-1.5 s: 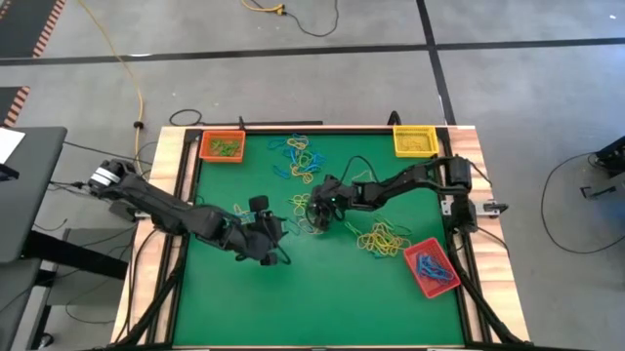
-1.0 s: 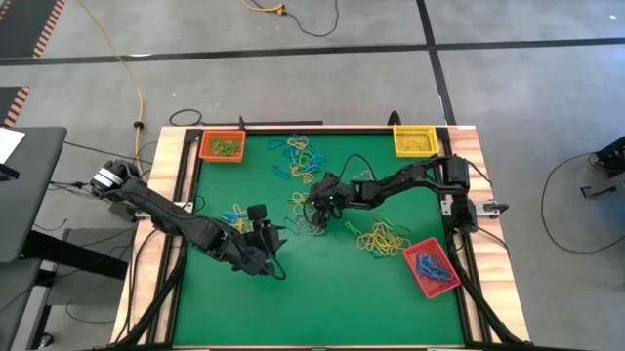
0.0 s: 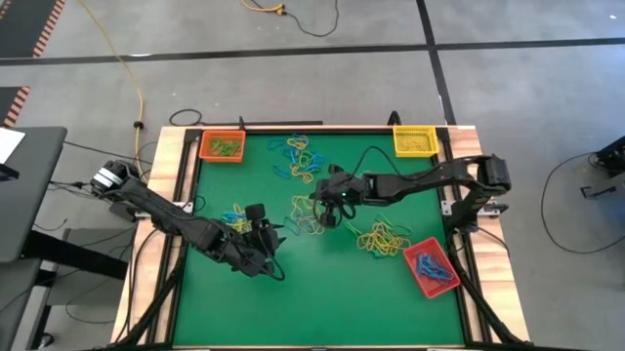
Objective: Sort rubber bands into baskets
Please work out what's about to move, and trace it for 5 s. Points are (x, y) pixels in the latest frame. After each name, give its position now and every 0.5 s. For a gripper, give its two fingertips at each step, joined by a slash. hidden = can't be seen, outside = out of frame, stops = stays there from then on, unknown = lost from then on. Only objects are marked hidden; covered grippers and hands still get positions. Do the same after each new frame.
green rubber band: (317, 212) (313, 211) (309, 211) (307, 211) (303, 208) (296, 202) (270, 168) hidden hidden hidden hidden
robot's left gripper: (283, 226)/(285, 236) (285, 213)/(289, 222) (300, 216)/(303, 227) (301, 205)/(306, 215) (305, 212)/(306, 214) (301, 212)/(301, 212) (264, 161)/(264, 161) (233, 138)/(233, 138) (225, 150)/(225, 150) (222, 146)/(228, 150) (235, 143)/(241, 148)
robot's right gripper: (310, 196)/(310, 196) (309, 205)/(309, 204) (310, 207)/(310, 206) (309, 208)/(310, 208) (309, 209)/(309, 208) (311, 209)/(311, 205) (320, 212)/(322, 198) (328, 223)/(329, 211) (330, 228)/(331, 217) stops

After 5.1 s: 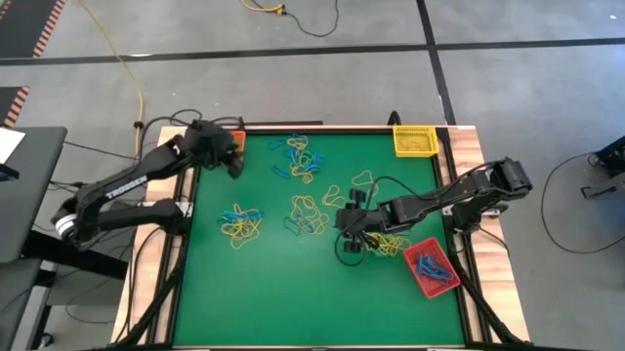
blue rubber band: (291, 225) (291, 225) (291, 225) (291, 225) (291, 225) (291, 225) (291, 225) (295, 225) (312, 221) (349, 218) (387, 245)
robot's left gripper: (238, 147)/(244, 152) (256, 175)/(259, 182) (275, 204)/(276, 213) (285, 222)/(286, 231) (285, 228)/(286, 238) (281, 227)/(283, 236) (279, 229)/(281, 239) (279, 228)/(281, 237) (279, 225)/(282, 234) (279, 224)/(282, 234) (280, 218)/(282, 227)
robot's right gripper: (335, 227)/(336, 216) (349, 230)/(350, 219) (328, 246)/(327, 235) (307, 243)/(306, 232) (297, 236)/(297, 226) (292, 237)/(291, 229) (295, 235)/(295, 228) (300, 232)/(300, 232) (312, 218)/(312, 218) (360, 205)/(360, 205) (398, 242)/(398, 241)

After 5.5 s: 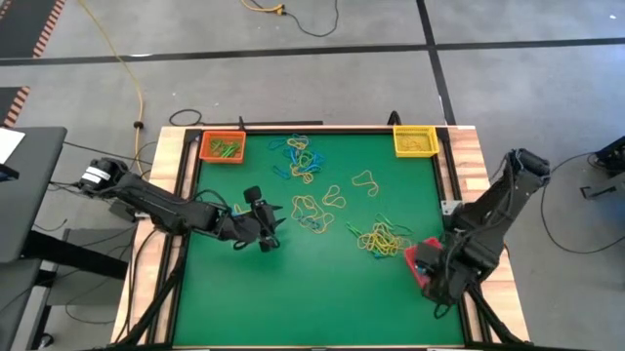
robot's right gripper: (429, 271)/(429, 271) (435, 274)/(436, 272) (432, 274)/(436, 267) (416, 255)/(420, 248) (392, 227)/(396, 220) (375, 200)/(379, 194) (370, 189)/(375, 183) (369, 187)/(373, 182) (370, 182)/(371, 181) (375, 178)/(376, 176) (366, 185)/(373, 178)

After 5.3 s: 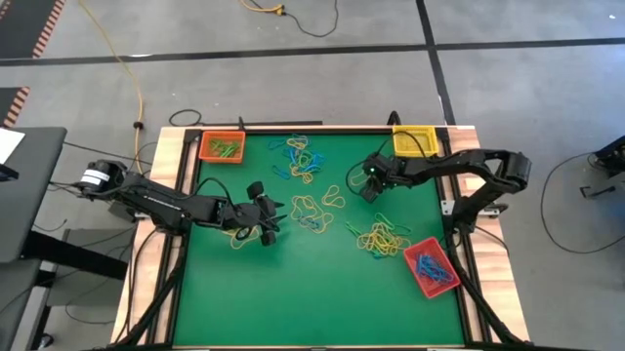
yellow rubber band: (364, 181) (373, 171) (381, 161) (405, 148) hidden hidden hidden hidden hidden hidden (411, 145)
robot's right gripper: (370, 186)/(372, 184) (371, 175)/(371, 175) (389, 144)/(389, 144) (411, 114)/(411, 114) (415, 115)/(415, 115) (413, 127)/(413, 127) (413, 133)/(414, 133) (411, 137)/(416, 135) (392, 150)/(401, 146) (369, 169)/(374, 163) (341, 205)/(342, 197)

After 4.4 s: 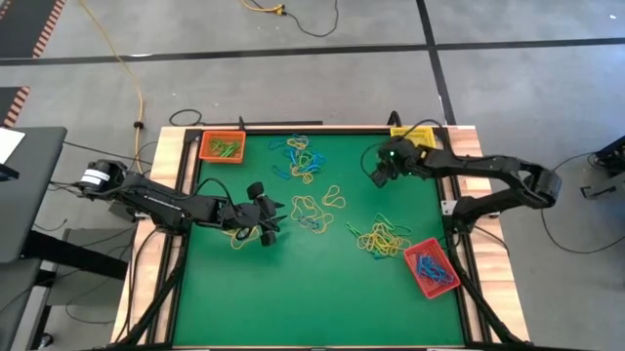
yellow rubber band: (333, 197) (333, 197) (333, 197) (333, 197) (341, 192) (361, 178) (381, 165) (388, 164) (391, 167) stops
robot's right gripper: (376, 164)/(382, 159) (346, 199)/(347, 192) (332, 210)/(333, 202) (329, 206)/(330, 201) (331, 196)/(331, 195) (350, 168)/(350, 167) (392, 135)/(392, 135) (391, 142)/(392, 141) (377, 171)/(382, 165) (376, 173)/(383, 166) (379, 169)/(379, 169)

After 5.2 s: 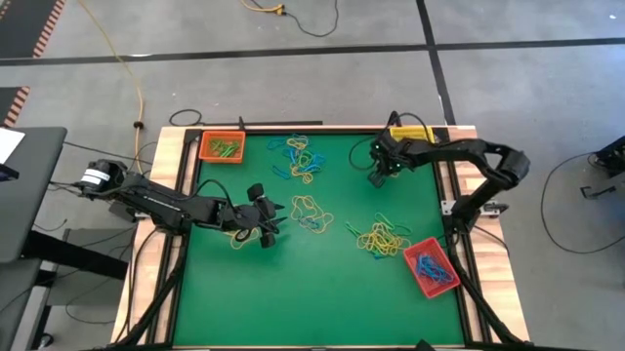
yellow rubber band: (393, 169) (389, 172) (387, 173) (384, 174) (382, 175) (379, 170) (378, 165) (379, 170) (380, 173) (382, 166) (386, 154)
robot's right gripper: (378, 169)/(378, 169) (381, 151)/(381, 151) (375, 170)/(380, 164) (374, 172)/(380, 163) (375, 170)/(375, 169) (378, 158)/(378, 158) (384, 160)/(386, 158) (370, 176)/(378, 166) (373, 175)/(376, 172) (375, 168)/(375, 168) (390, 144)/(390, 144)

